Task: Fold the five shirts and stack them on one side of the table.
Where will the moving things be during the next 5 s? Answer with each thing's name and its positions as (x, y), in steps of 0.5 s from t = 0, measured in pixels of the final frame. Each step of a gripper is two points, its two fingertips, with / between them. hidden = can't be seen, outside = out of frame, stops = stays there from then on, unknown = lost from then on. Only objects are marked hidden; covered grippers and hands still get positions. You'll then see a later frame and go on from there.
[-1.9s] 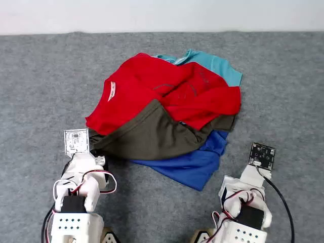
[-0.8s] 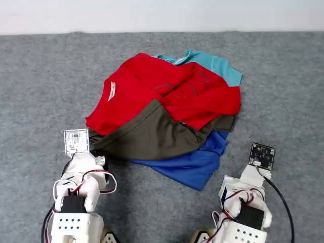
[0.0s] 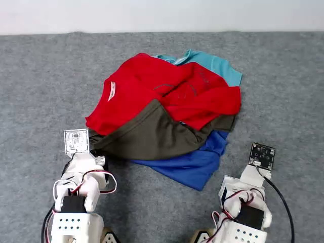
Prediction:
red shirt: (162, 94) (162, 94) (162, 94) (162, 94) (162, 94) (162, 94) (162, 94) (162, 94) (162, 93) (147, 89) (86, 81)
dark olive shirt: (158, 129) (158, 129) (158, 129) (158, 129) (158, 129) (158, 129) (158, 129) (158, 129) (157, 129) (143, 122) (96, 112)
teal shirt: (178, 84) (178, 84) (178, 84) (178, 84) (178, 84) (178, 84) (178, 84) (178, 84) (178, 84) (176, 84) (167, 82)
left gripper: (91, 152)/(96, 152) (91, 151)/(96, 151) (93, 148)/(98, 148) (98, 139)/(104, 140) (103, 131)/(109, 132) (115, 112)/(121, 115) (120, 109)/(133, 119) (131, 111)/(151, 133) (135, 115)/(145, 126) (112, 95)/(116, 98) (34, 67)/(38, 70)

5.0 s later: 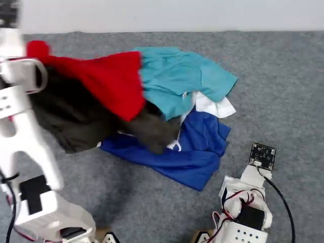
red shirt: (86, 81) (18, 103) (2, 109) (10, 113) (18, 109) stops
dark olive shirt: (96, 112) (55, 130) (33, 134) (31, 134) (30, 134) (29, 133) (28, 136) (27, 141) (28, 145) (28, 148) (28, 148)
teal shirt: (167, 82) (153, 83) stops
left gripper: (34, 67)/(38, 70) outside outside outside outside outside outside outside outside (116, 106)/(131, 125) (136, 110)/(148, 123)

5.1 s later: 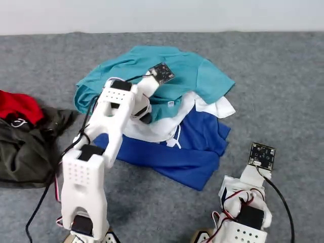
teal shirt: (153, 83) (157, 76) (136, 57) (121, 91) (121, 91) (122, 91) (123, 90) (96, 94) (48, 101) (37, 105) (42, 107)
white shirt: (165, 108) (163, 104) (119, 82) (111, 116) (111, 116) (112, 117) (114, 117) (86, 121) (39, 127) (26, 129) (29, 130)
left gripper: (139, 110)/(150, 123) (131, 89)/(135, 92) (71, 28)/(76, 30) outside (33, 70)/(44, 78) (66, 99)/(85, 117) (74, 114)/(84, 123) outside outside outside outside

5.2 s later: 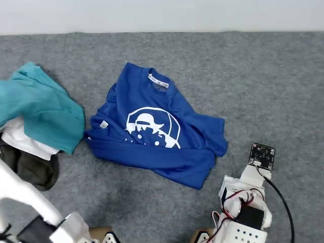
blue printed shirt: (155, 129) (155, 129) (155, 129) (155, 129) (155, 129) (155, 129) (155, 129) (155, 129) (155, 129) (155, 129) (164, 127)
left gripper: outside (1, 133)/(9, 137) (16, 141)/(24, 144) (35, 153)/(43, 154) (40, 156)/(48, 157) (39, 156)/(48, 157) (39, 156)/(48, 157) (39, 156)/(48, 157) (39, 156)/(48, 157) (39, 156)/(48, 157) (57, 154)/(65, 157)
right gripper: (240, 181)/(245, 183) (240, 181)/(245, 183) (240, 181)/(245, 183) (240, 179)/(245, 180) (236, 152)/(241, 153) (236, 120)/(243, 121) (232, 113)/(241, 113) (223, 117)/(235, 117) (215, 120)/(229, 120) (217, 120)/(224, 120) (239, 121)/(244, 122)

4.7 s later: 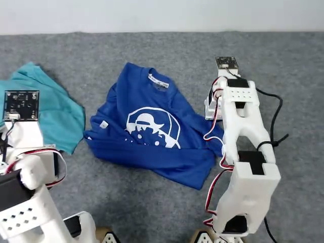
blue printed shirt: (155, 129) (170, 126) (181, 125) (181, 125) (181, 125) (181, 124) (182, 119) (182, 115) (174, 106) (161, 97) (162, 105)
left gripper: (39, 156)/(48, 157) (69, 153)/(77, 156) (107, 151)/(115, 157) (171, 149)/(177, 163) (212, 147)/(216, 165) (219, 140)/(223, 154) (194, 114)/(198, 123) (169, 87)/(174, 92) (122, 63)/(127, 65) (59, 48)/(65, 49) (45, 52)/(52, 53)
right gripper: (218, 120)/(223, 120) (253, 122)/(258, 123) (281, 124)/(285, 126) (278, 127)/(282, 129) (277, 128)/(281, 130) (278, 127)/(282, 129) (282, 126)/(286, 128) (285, 124)/(289, 126) (292, 111)/(297, 113) (307, 76)/(313, 77) (314, 55)/(319, 55)

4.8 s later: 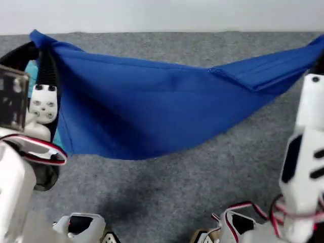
blue printed shirt: (159, 99) (166, 114) (172, 129) (176, 139) (170, 125) (173, 113) (172, 136) (170, 144) (167, 146) (166, 147) (165, 148)
left gripper: (37, 44)/(45, 45) (57, 65)/(63, 67) (76, 87)/(81, 89) (91, 98)/(96, 100) (93, 69)/(98, 71) (105, 50)/(109, 52) (104, 97)/(108, 100) (99, 122)/(103, 125) (94, 141)/(98, 144) (93, 148)/(97, 151) (92, 149)/(98, 154)
right gripper: (319, 53)/(323, 54) (307, 57)/(312, 58) (296, 62)/(301, 62) (283, 61)/(289, 61) (267, 40)/(274, 40) (268, 28)/(274, 28) (251, 81)/(257, 81) (240, 122)/(245, 122) (232, 158)/(237, 158) (231, 170)/(236, 170) (231, 176)/(238, 175)

